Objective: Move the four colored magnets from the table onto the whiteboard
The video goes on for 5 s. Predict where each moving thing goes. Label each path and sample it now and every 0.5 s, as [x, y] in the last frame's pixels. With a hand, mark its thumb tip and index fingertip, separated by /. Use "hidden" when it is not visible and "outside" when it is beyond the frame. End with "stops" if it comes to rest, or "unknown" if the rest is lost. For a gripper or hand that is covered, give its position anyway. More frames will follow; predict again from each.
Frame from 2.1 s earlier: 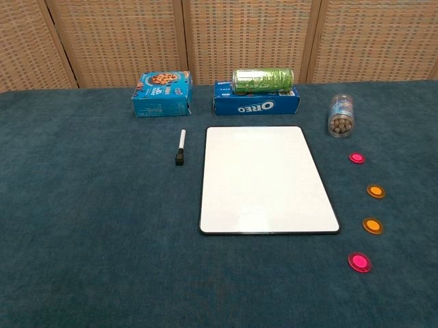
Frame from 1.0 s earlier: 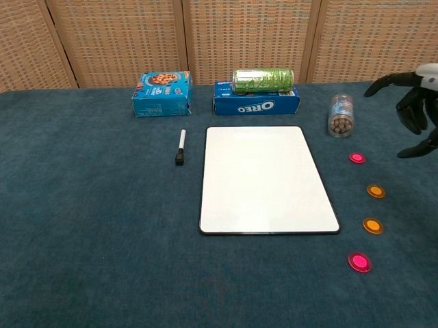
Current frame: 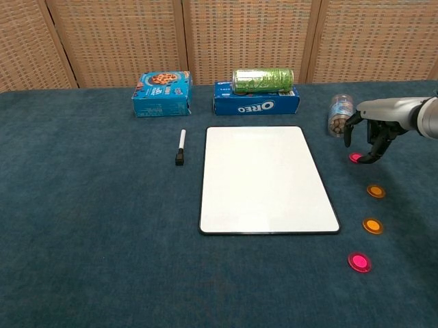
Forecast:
pink round magnet: [357, 158] [357, 158] [357, 158] [357, 158] [357, 158] [346, 145] [260, 109] [227, 146] [226, 161] [227, 182] [227, 182]
five-fingered robot hand: [359, 161]/[347, 145] [365, 160]/[356, 147] [366, 161]/[358, 148] [364, 161]/[357, 149] [362, 164]/[356, 151] [350, 151]/[346, 137] [265, 116]/[259, 102] [231, 154]/[227, 139] [251, 158]/[241, 137] [286, 161]/[267, 131] [363, 202]/[341, 172]

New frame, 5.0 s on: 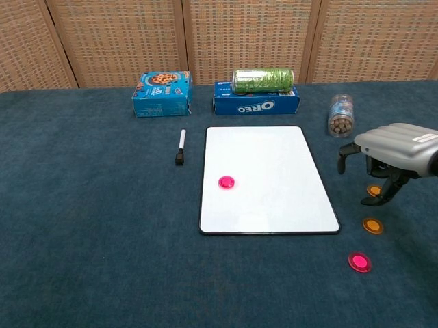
orange round magnet: [376, 191] [376, 191] [376, 191] [376, 191] [376, 191] [376, 191] [376, 191] [376, 191] [372, 187] [355, 169] [295, 127]
five-fingered robot hand: [363, 202]/[341, 172] [391, 206]/[365, 176] [398, 200]/[374, 167] [396, 199]/[375, 172] [393, 199]/[376, 178] [392, 202]/[376, 182] [389, 201]/[373, 183] [384, 201]/[371, 184] [378, 195]/[367, 179] [359, 178]/[351, 162] [299, 135]/[293, 121]

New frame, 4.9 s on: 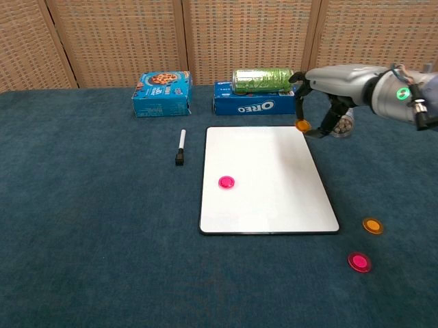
orange round magnet: [302, 126] [266, 134] [264, 164] stops
five-fingered robot hand: [306, 133]/[300, 119] [270, 142]/[264, 128] [283, 144]/[262, 96] [359, 144]/[335, 101] [407, 226]/[379, 193] [388, 234]/[363, 204] [381, 239]/[358, 210] [378, 240]/[357, 213] [375, 241]/[357, 216] [376, 239]/[360, 218] [377, 237]/[363, 219]

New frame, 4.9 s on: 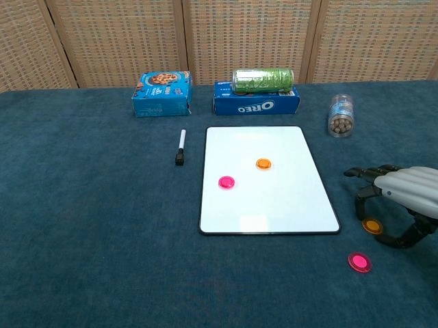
orange round magnet: [372, 225] [376, 228] [344, 182] [309, 159] [285, 174] [286, 185] stops
five-fingered robot hand: [376, 237]/[361, 219] [381, 238]/[368, 219] [348, 191]/[337, 174] [312, 167]/[303, 152] [292, 181]/[275, 153] [310, 184]/[282, 142] [346, 201]/[320, 170] [374, 251]/[346, 221] [375, 267]/[348, 237] [372, 274]/[346, 244] [372, 280]/[346, 249]

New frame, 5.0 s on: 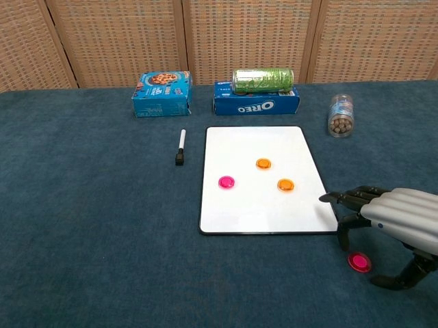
pink round magnet: [359, 262] [359, 262] [359, 262] [354, 256] [329, 214] [290, 189] [262, 192] [257, 198] [256, 201] [255, 205] [255, 206]
five-fingered robot hand: [372, 280]/[346, 249] [370, 279]/[347, 252] [368, 276]/[347, 252] [359, 269]/[345, 247] [332, 226]/[321, 206] [292, 200]/[283, 183] [264, 202]/[256, 185] [259, 208]/[252, 191] [258, 211]/[251, 195] [259, 211]/[249, 194] [263, 197]/[252, 179]

